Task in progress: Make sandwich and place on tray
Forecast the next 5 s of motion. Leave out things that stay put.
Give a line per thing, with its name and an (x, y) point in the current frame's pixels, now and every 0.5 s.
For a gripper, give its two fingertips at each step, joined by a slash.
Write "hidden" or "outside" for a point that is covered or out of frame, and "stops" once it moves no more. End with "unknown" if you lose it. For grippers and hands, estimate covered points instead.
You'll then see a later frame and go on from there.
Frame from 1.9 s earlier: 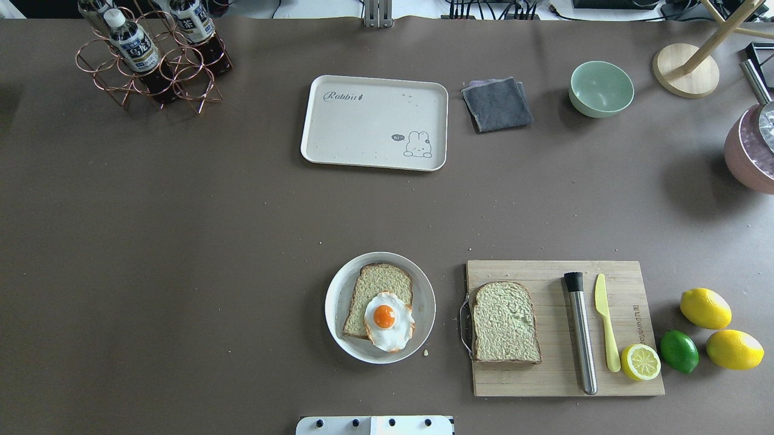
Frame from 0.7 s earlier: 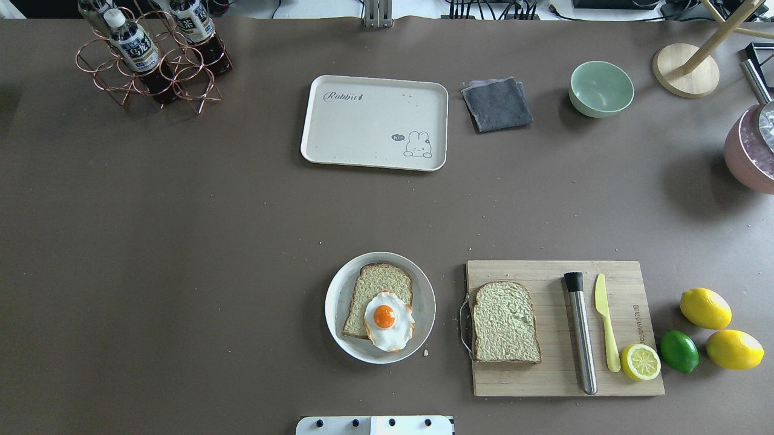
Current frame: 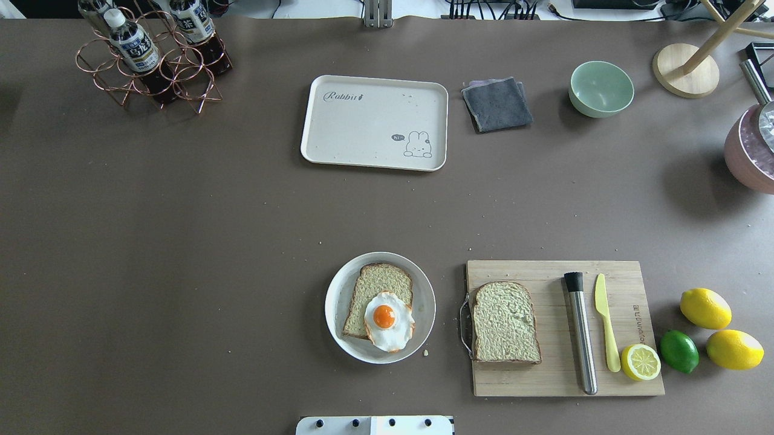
robot's left gripper: outside outside outside outside outside (20, 120)/(58, 129) (117, 162)/(157, 162) (181, 190)/(221, 189) (188, 192)/(228, 191) stops
robot's right gripper: outside outside outside outside outside (701, 175)/(750, 171) (578, 239)/(626, 242) (528, 308)/(573, 311) (519, 342)/(549, 343) (524, 346)/(550, 346) (526, 345)/(550, 346)

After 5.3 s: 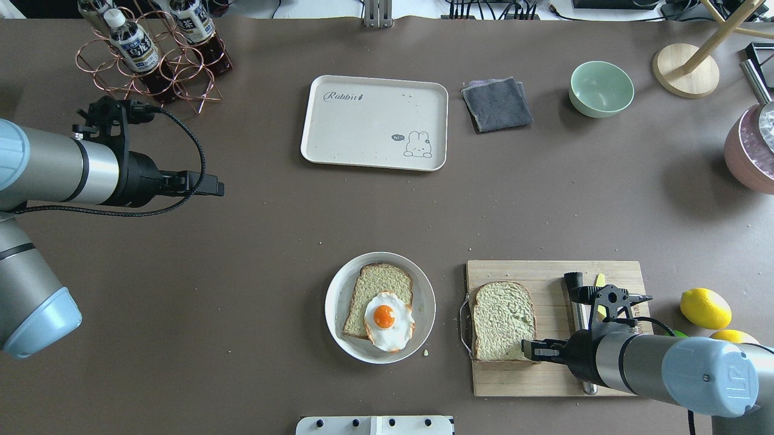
plain bread slice: (504, 323) (504, 320) (503, 317) (492, 299) (449, 286) (408, 286) (393, 292) (377, 298) stops
robot's left gripper: (189, 191)/(229, 190) (189, 190)/(229, 190) (189, 190)/(229, 190) (190, 190)/(230, 190) (195, 188)/(234, 188) (198, 187)/(238, 186) (198, 186)/(238, 186) (200, 185)/(240, 185) (203, 184)/(242, 184) (214, 196)/(254, 197) (260, 240)/(300, 240)
robot's right gripper: (527, 345)/(548, 346) (529, 346)/(544, 347) (535, 341)/(537, 341) (531, 321)/(533, 321) (477, 306)/(479, 306) (419, 309)/(421, 309) (400, 314)/(402, 314) (404, 321)/(406, 321) (403, 324)/(416, 325) (407, 289)/(451, 293) (488, 208)/(536, 207)

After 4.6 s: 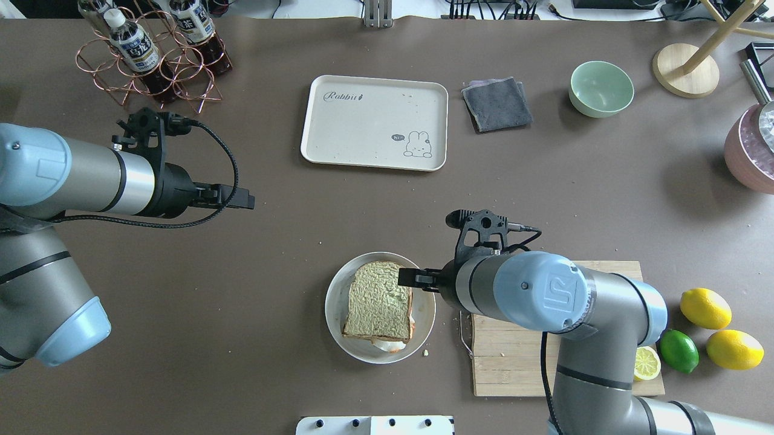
plain bread slice: (379, 301) (379, 301) (379, 301) (379, 301) (379, 301) (379, 301) (380, 299) (386, 290) (388, 247) (387, 189) (386, 133)
round white plate: (380, 307) (380, 307) (380, 307) (380, 307) (380, 307) (380, 307) (381, 306) (386, 296) (387, 254) (385, 196) (383, 139)
plain bread slice: (377, 302) (377, 302) (377, 302) (377, 302) (377, 302) (377, 302) (379, 301) (384, 293) (386, 252) (384, 194) (382, 139)
fried egg: (388, 321) (388, 321) (388, 321) (388, 321) (388, 321) (388, 321) (390, 320) (396, 311) (397, 268) (395, 209) (393, 154)
robot's left gripper: (220, 202)/(260, 204) (268, 247)/(308, 246) (306, 286)/(346, 280) (312, 302)/(350, 296) (327, 303)/(353, 299) (332, 303)/(348, 301) (335, 302)/(345, 301) (342, 297)/(343, 297) (344, 265)/(346, 264) (344, 197)/(345, 197) (344, 135)/(345, 135)
robot's right gripper: (416, 277)/(462, 282) (501, 196)/(549, 194) (585, 155)/(635, 148) (607, 148)/(658, 142) (609, 146)/(659, 139) (609, 145)/(660, 139) (612, 144)/(663, 138) (670, 148)/(720, 139) outside outside outside

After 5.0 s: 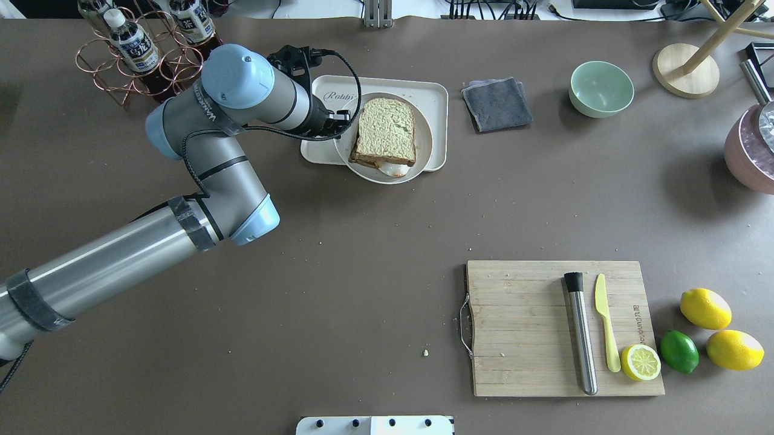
plain bread slice: (386, 132) (385, 121) (385, 111) stops
round white plate: (383, 138) (383, 127) (382, 116) stops
plain bread slice: (382, 138) (382, 127) (381, 116) stops
fried egg: (393, 152) (392, 141) (391, 130) stops
robot's left gripper: (344, 134)/(346, 134) (343, 108)/(344, 108) (347, 109)/(349, 109) (332, 103)/(361, 101) (284, 106)/(321, 103) (167, 134)/(202, 133) (4, 162)/(38, 170) outside outside outside outside

